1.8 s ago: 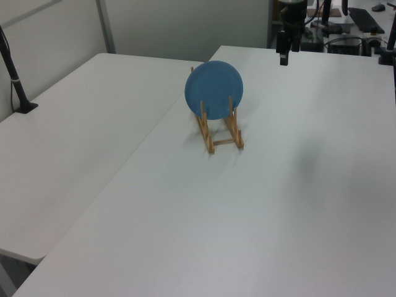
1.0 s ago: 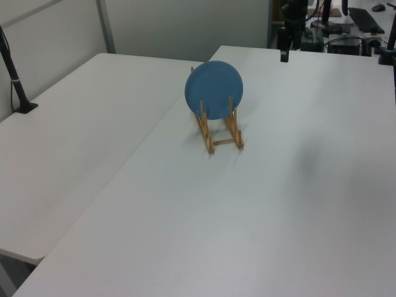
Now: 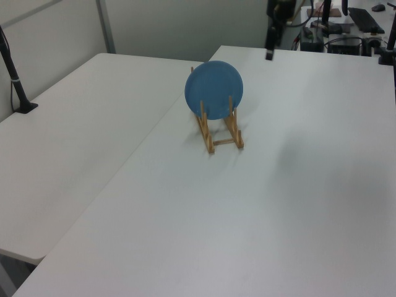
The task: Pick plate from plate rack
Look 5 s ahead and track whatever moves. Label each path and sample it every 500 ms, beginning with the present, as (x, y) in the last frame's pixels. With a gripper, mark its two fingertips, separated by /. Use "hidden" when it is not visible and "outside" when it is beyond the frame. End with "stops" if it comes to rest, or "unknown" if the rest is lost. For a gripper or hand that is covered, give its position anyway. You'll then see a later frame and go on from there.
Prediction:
gripper: (275, 45)/(268, 58) (239, 32)/(233, 49) (222, 40)/(218, 57) (218, 50)/(215, 66) (217, 56)/(216, 65) (217, 57)/(216, 64) (216, 56)/(215, 60) (215, 50)/(215, 53) (216, 34)/(215, 37) (216, 31)/(216, 35) (216, 47)/(214, 62)

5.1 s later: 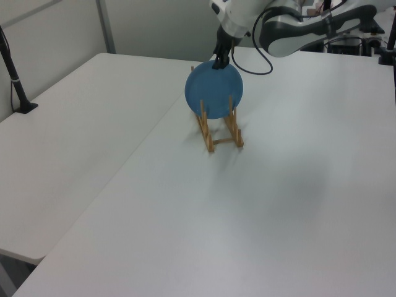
blue plate: (214, 89) (214, 89) (214, 89) (214, 88) (213, 86) (213, 69) (215, 62) (221, 71) (256, 86) (284, 113) (290, 125)
gripper: (216, 53)/(215, 67) (217, 60)/(216, 70) (218, 60)/(218, 66) (219, 60)/(219, 62) (219, 58)/(218, 60) (219, 40)/(219, 42) (224, 31)/(224, 33) (233, 49)/(232, 50) (266, 62)/(266, 63) (285, 91)/(285, 92) (291, 107)/(290, 107)

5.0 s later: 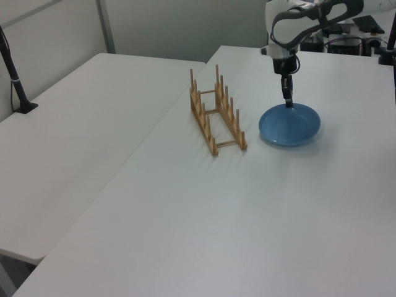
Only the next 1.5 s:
gripper: (290, 106)/(290, 107) (299, 102)/(299, 106) (290, 87)/(287, 95) (285, 62)/(276, 73)

